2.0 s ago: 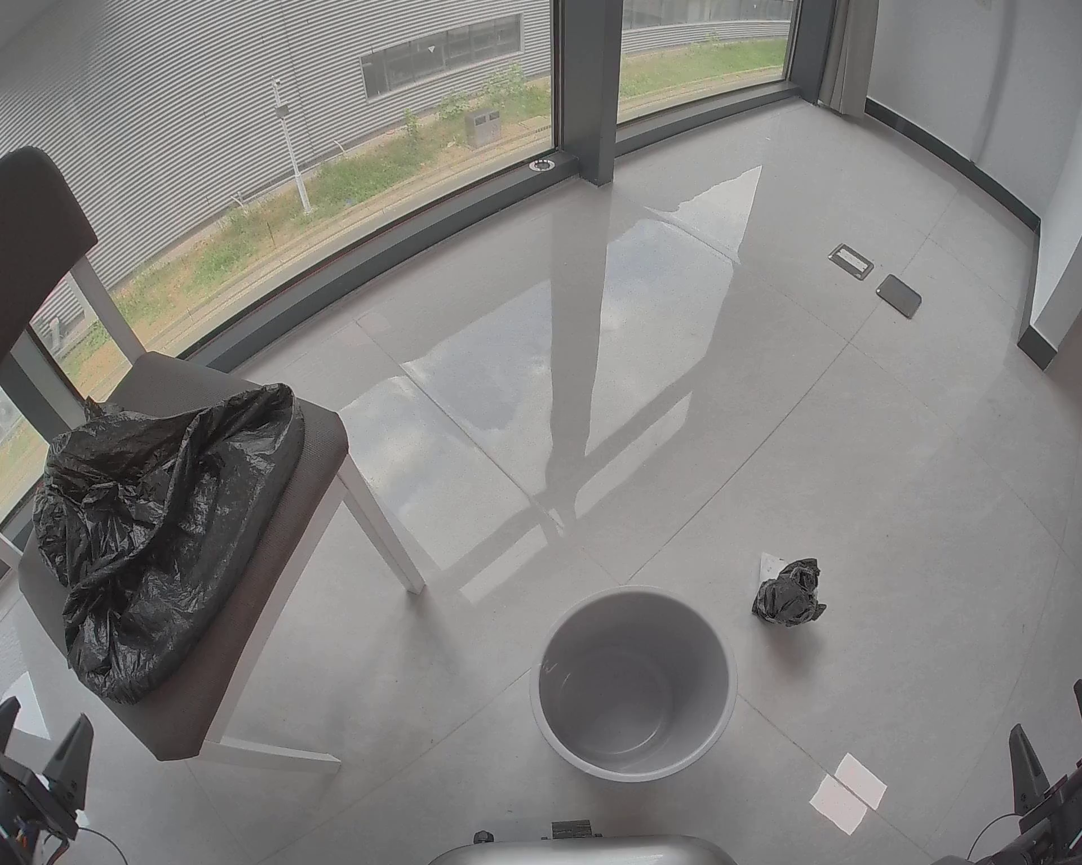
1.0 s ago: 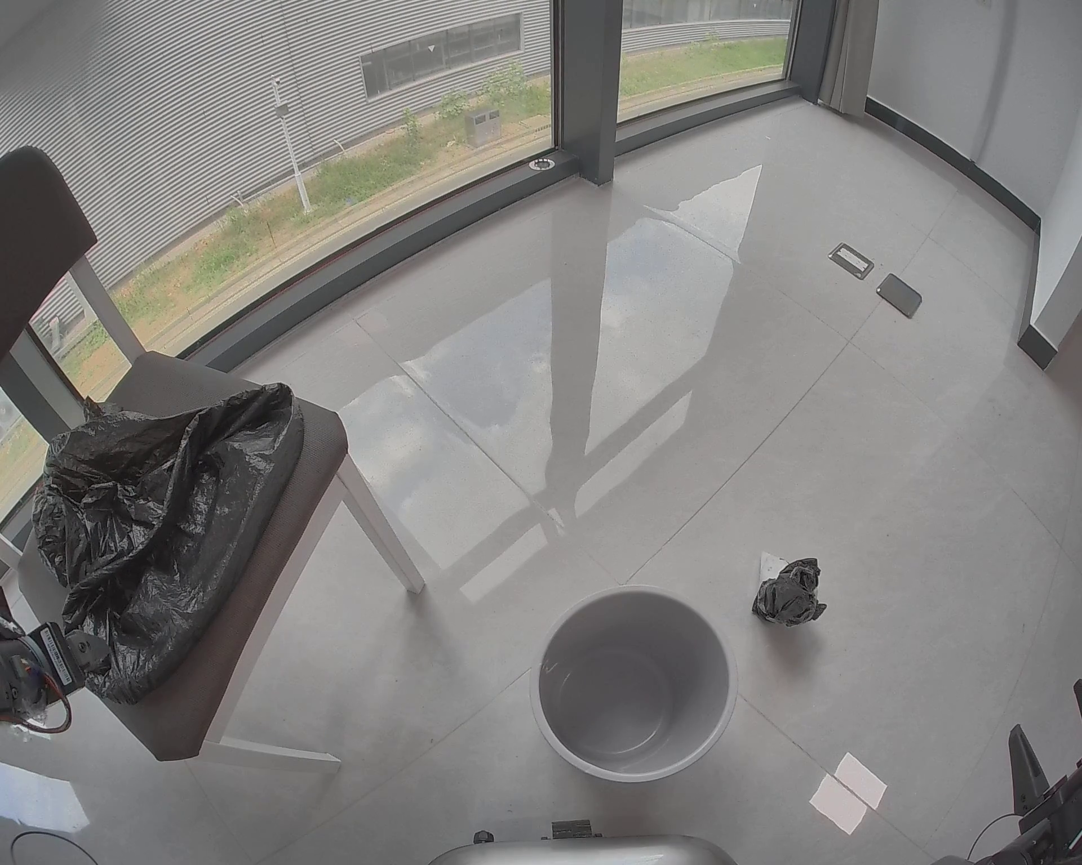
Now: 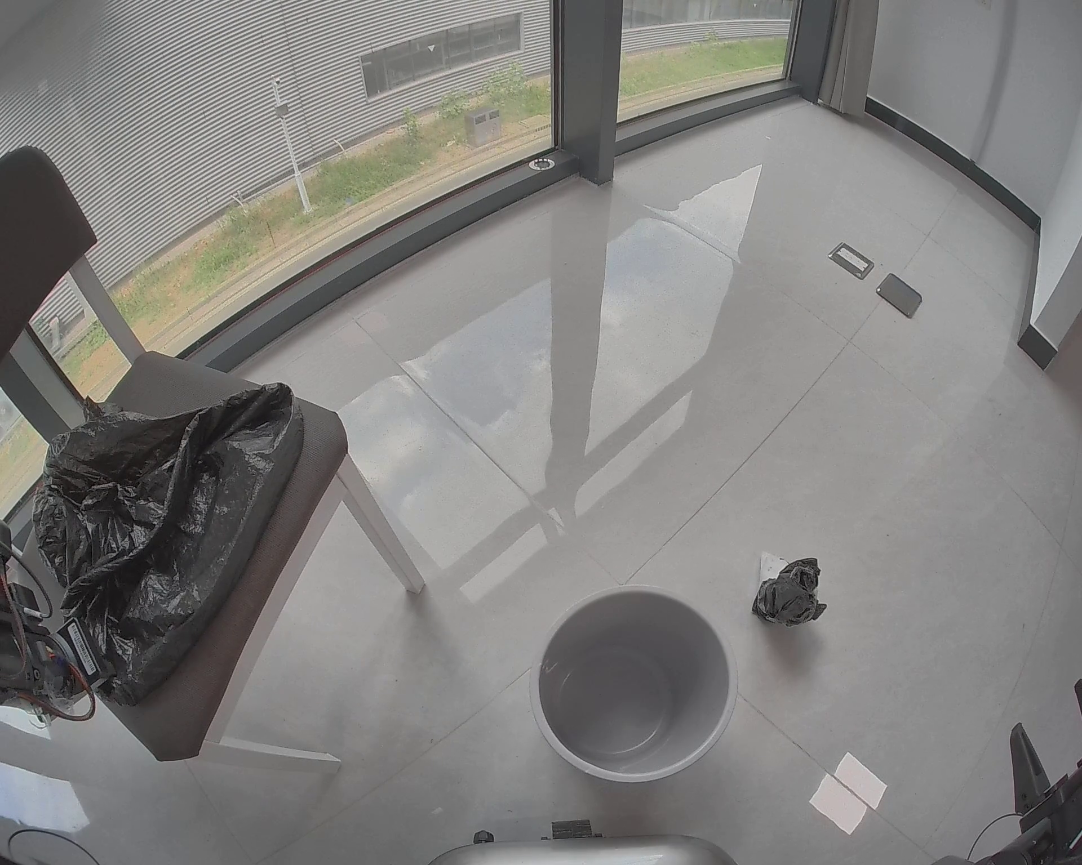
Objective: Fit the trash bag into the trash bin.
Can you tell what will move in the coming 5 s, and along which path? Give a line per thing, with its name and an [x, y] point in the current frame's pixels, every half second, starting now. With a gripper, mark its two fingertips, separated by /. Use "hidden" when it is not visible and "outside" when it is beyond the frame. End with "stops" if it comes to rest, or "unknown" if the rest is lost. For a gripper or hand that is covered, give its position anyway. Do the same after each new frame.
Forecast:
black trash bag: [162, 524] [171, 507] [185, 484] [225, 449] [292, 364] [351, 280] [384, 247] [413, 231] [440, 228] [411, 228] [458, 346]
robot's left gripper: [105, 678]/[111, 674] [106, 627]/[109, 626] [62, 551]/[66, 551] [93, 398]/[96, 398] [176, 222]/[180, 220] [236, 121]/[242, 117] [279, 64]/[286, 60] [316, 28]/[324, 23] outside outside [357, 188]/[365, 185]
robot's right gripper: [1021, 723]/[1078, 684] [1021, 724]/[1078, 684] [1021, 723]/[1078, 684] [1031, 717]/outside [1010, 696]/[1050, 630] [889, 601]/[941, 539] [684, 514]/[761, 463] [581, 440]/[666, 404] [511, 471]/[596, 431] [544, 494]/[548, 492] [626, 594]/[630, 591]

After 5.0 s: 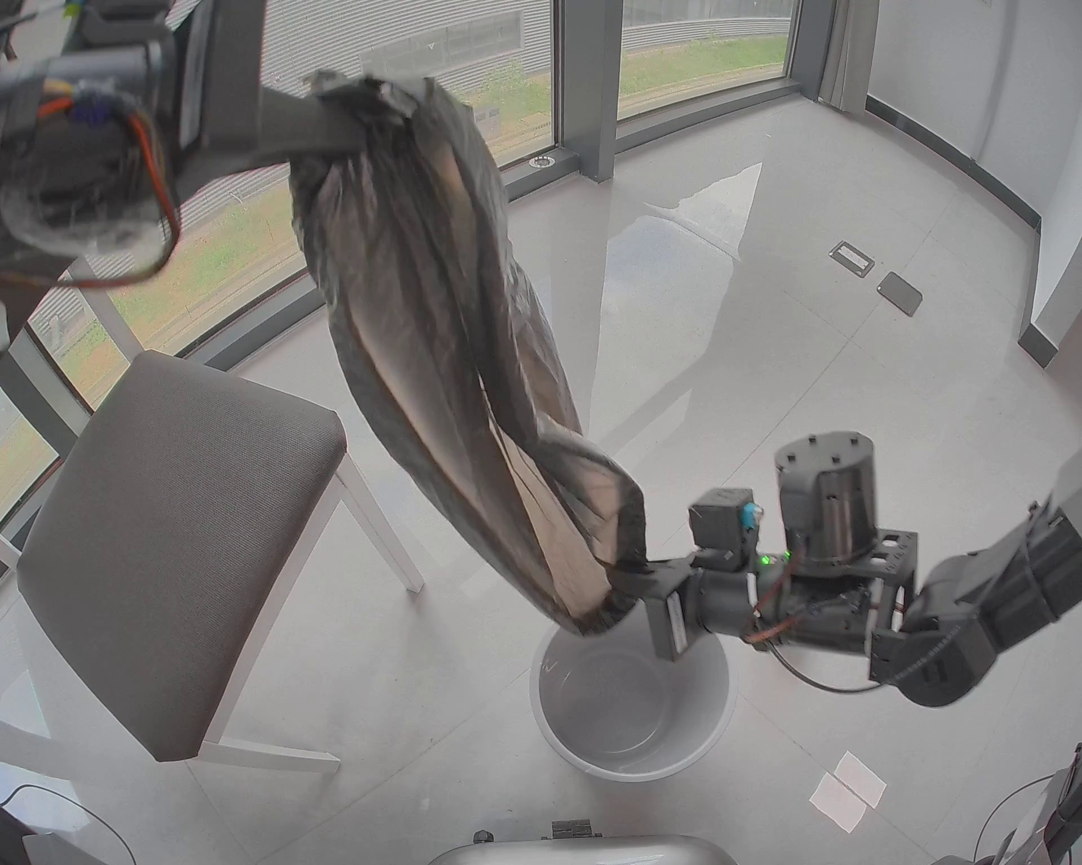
black trash bag: [458, 346] [578, 640] [645, 749] [675, 739] [694, 728] [709, 733] [699, 713] [661, 690] [645, 681] [651, 691] [632, 693]
robot's left gripper: [357, 188]/[365, 185] [467, 643]/[475, 646] [553, 694]/[560, 696] [576, 631]/[582, 631] [648, 645]/[654, 644] [680, 648]/[686, 647] [602, 618]/[608, 616] [536, 606]/[540, 604] [523, 643]/[528, 642] [524, 651]/[529, 650] [507, 666]/[511, 666]
robot's right gripper: [626, 594]/[630, 591] [768, 783]/[771, 778] [778, 804]/[781, 800] [778, 760]/[782, 757] [796, 763]/[800, 760] [805, 747]/[809, 744] [800, 738]/[803, 735] [757, 678]/[760, 676] [760, 677]/[763, 676] [753, 677]/[760, 673] [746, 681]/[808, 646]

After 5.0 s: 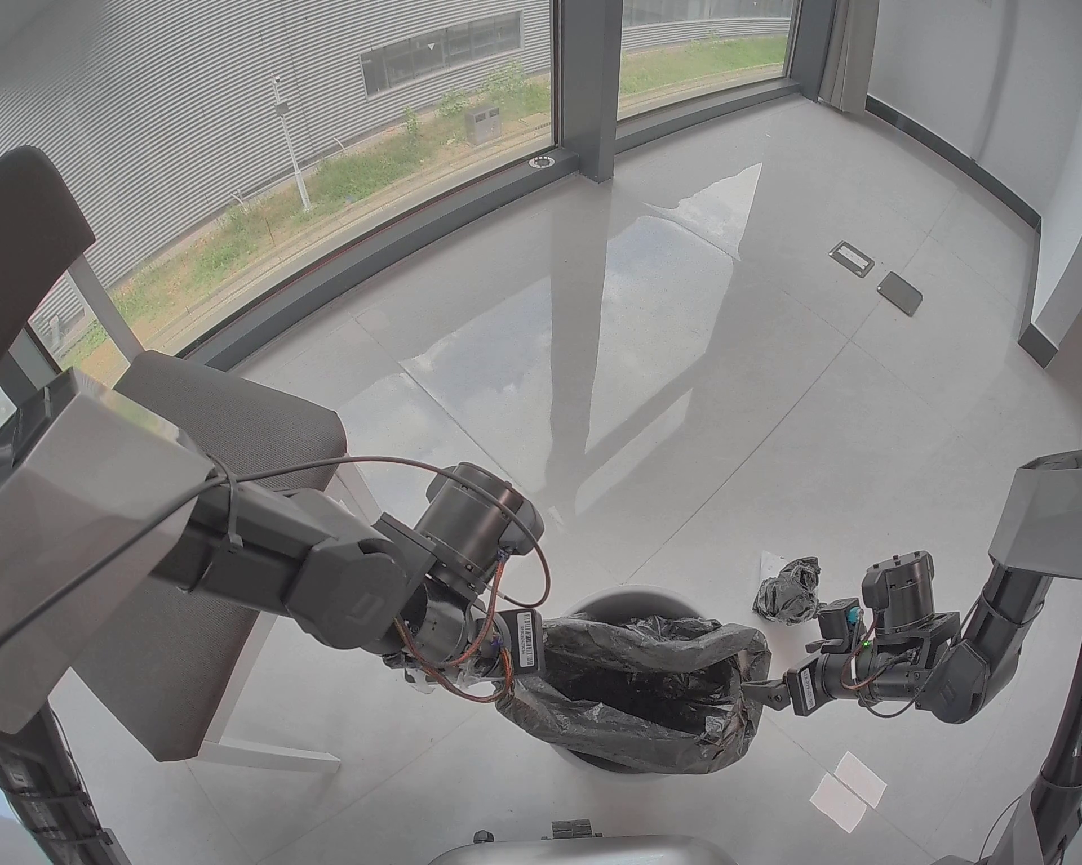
black trash bag: [632, 693] [627, 696] [622, 698] [616, 701] [614, 700] [622, 684] [631, 669] [631, 666] [628, 674] stops
robot's left gripper: [507, 666]/[511, 666] [478, 664]/[510, 663] [431, 645]/[532, 640] [422, 618]/[526, 608] [419, 603]/[525, 591] [415, 600]/[521, 587] [395, 612]/[502, 601] [388, 614]/[495, 602] [381, 620]/[488, 609] [375, 621]/[483, 610] [373, 615]/[481, 604]
robot's right gripper: [746, 681]/[808, 646] [710, 666]/[773, 625] [674, 659]/[734, 609] [629, 705]/[684, 643] [619, 694]/[654, 654] [627, 627]/[630, 625] [628, 546]/[631, 544] [607, 550]/[654, 518] [630, 549]/[691, 506] [656, 543]/[716, 504] [755, 601]/[813, 570]

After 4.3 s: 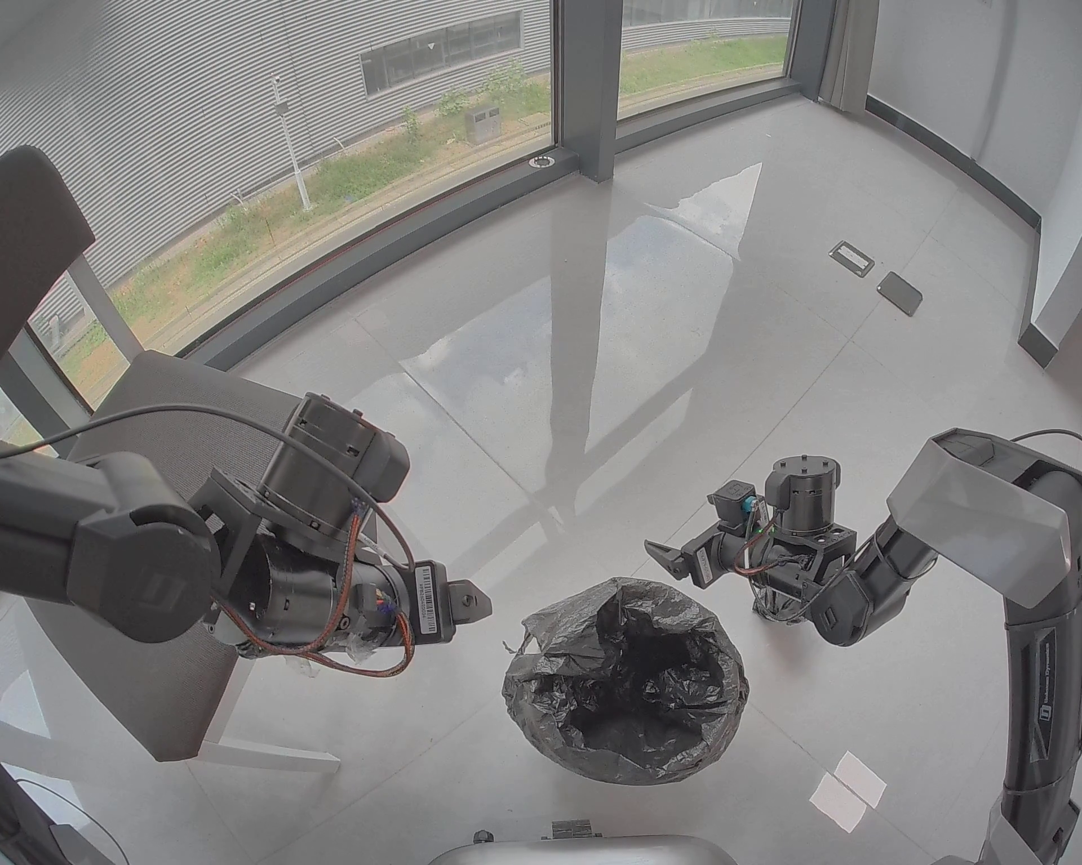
crumpled black and white wrapper: [788, 590] [788, 590] [788, 590] [788, 590] [788, 590] [789, 590] [798, 569] [784, 580] [728, 656] [678, 712] [656, 688]
robot's left gripper: [378, 621]/[486, 610] [374, 618]/[482, 607] [380, 603]/[487, 590] [382, 612]/[490, 600] [357, 642]/[464, 634] [342, 645]/[449, 637] [339, 642]/[445, 633] [331, 635]/[436, 624] [318, 609]/[418, 595] [321, 589]/[419, 573] [321, 577]/[418, 558]
robot's right gripper: [648, 542]/[708, 501] [719, 584]/[779, 549] [784, 611]/[840, 586] [791, 566]/[845, 547] [773, 571]/[827, 555] [791, 567]/[809, 561] [804, 558]/[807, 558] [805, 469]/[808, 468] [721, 562]/[725, 558] [688, 708]/[691, 703] [664, 671]/[667, 668]

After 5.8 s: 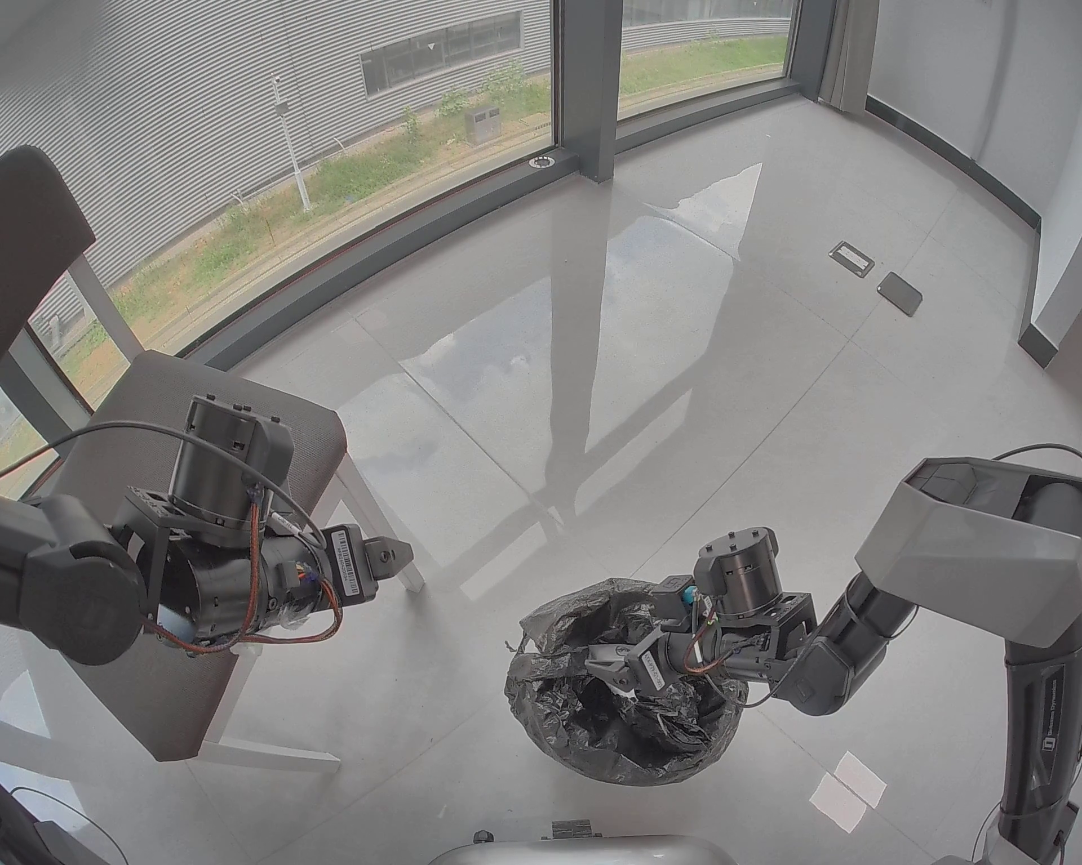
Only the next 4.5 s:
robot's left gripper: [311, 572]/[407, 551] [199, 463]/[284, 433] [46, 451]/[124, 425] outside outside outside outside outside/[17, 715] [52, 726]/[126, 760] [59, 726]/[137, 769]
robot's right gripper: [592, 655]/[653, 607] [698, 503]/[775, 467] [945, 462]/[1011, 434] outside outside [1031, 715]/outside [1024, 721]/[1080, 685] stops

